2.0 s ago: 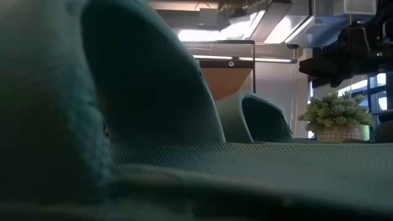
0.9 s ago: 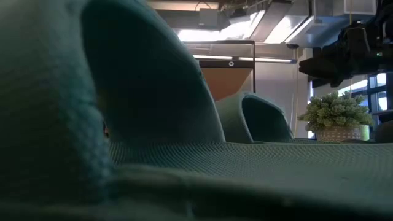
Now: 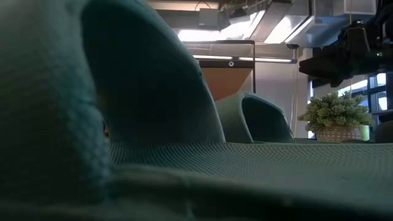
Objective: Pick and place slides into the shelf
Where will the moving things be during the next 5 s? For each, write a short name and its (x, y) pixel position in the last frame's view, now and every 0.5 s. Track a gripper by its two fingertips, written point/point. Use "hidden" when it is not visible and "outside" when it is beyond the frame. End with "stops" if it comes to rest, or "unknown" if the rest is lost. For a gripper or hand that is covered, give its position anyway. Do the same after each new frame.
robot's left gripper: (105, 52)/(98, 43) (105, 52)/(98, 43) (105, 52)/(98, 43) (105, 52)/(98, 43) (105, 52)/(98, 43) (105, 52)/(98, 43) (105, 52)/(98, 43) (107, 58)/(104, 50) stops
robot's right gripper: (299, 65)/(299, 70) (299, 65)/(299, 70) (299, 65)/(299, 70) (299, 64)/(299, 69) (300, 59)/(299, 62) (286, 52)/(282, 52) (347, 42)/(333, 46) outside outside outside outside

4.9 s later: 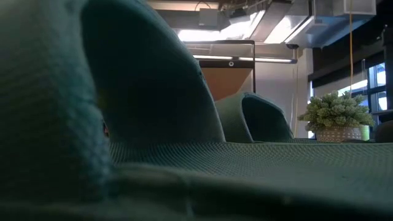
black slide sandal: hidden hidden hidden hidden hidden hidden hidden hidden (347, 36) (305, 9) (259, 10)
robot's right gripper: outside outside outside outside outside outside outside outside (374, 40)/(373, 39) outside outside

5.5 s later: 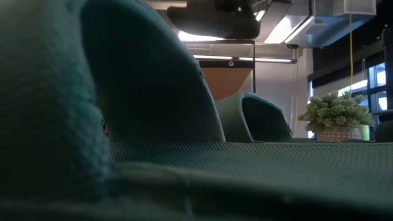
black slide sandal: (214, 20) (198, 39) hidden hidden hidden hidden hidden hidden hidden hidden hidden
robot's right gripper: (205, 17)/(205, 17) (206, 37)/(205, 37) (194, 53)/(194, 52) (195, 68)/(195, 67) (196, 72)/(196, 71) (194, 83)/(194, 83) (194, 86)/(192, 83) (198, 89)/(196, 85) (198, 89)/(196, 86) (199, 90)/(197, 86) (201, 92)/(195, 85)

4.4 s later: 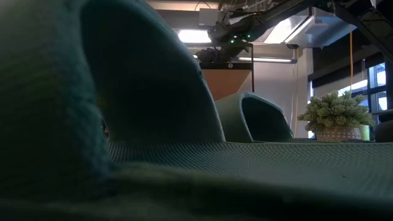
black slide sandal: (384, 134) (384, 134) (384, 134) (384, 134) (384, 134) (384, 134) (383, 134) (382, 134) (379, 134) (374, 134) (373, 133)
robot's right gripper: (199, 89)/(197, 86) (201, 92)/(195, 85) (206, 86)/(199, 79) (229, 63)/(219, 62) (247, 24)/(234, 30) (307, 19)/(287, 32) outside/(369, 34) outside outside outside outside/(387, 108)

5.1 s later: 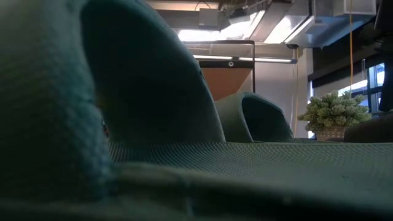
black slide sandal: (373, 133) (373, 133) (373, 133) (373, 130) (362, 86) (282, 4) (221, 1) (213, 14) (196, 44) hidden hidden
robot's right gripper: outside/(387, 108) outside/(386, 108) outside/(389, 114) outside (379, 54)/(376, 54) outside outside (196, 4)/(196, 4) (181, 54)/(181, 54) (180, 65)/(179, 65) (183, 70)/(183, 70)

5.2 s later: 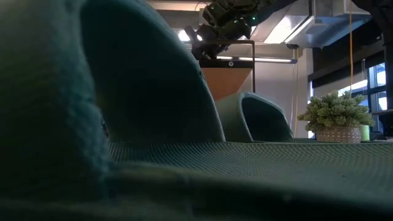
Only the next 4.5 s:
robot's right gripper: (183, 70)/(183, 70) (182, 78)/(181, 77) (183, 78)/(182, 78) (184, 79)/(184, 78) (186, 81)/(182, 76) (188, 83)/(180, 73) (196, 75)/(187, 64) (209, 44)/(199, 38) (253, 16)/(230, 21) (289, 8)/(259, 13)

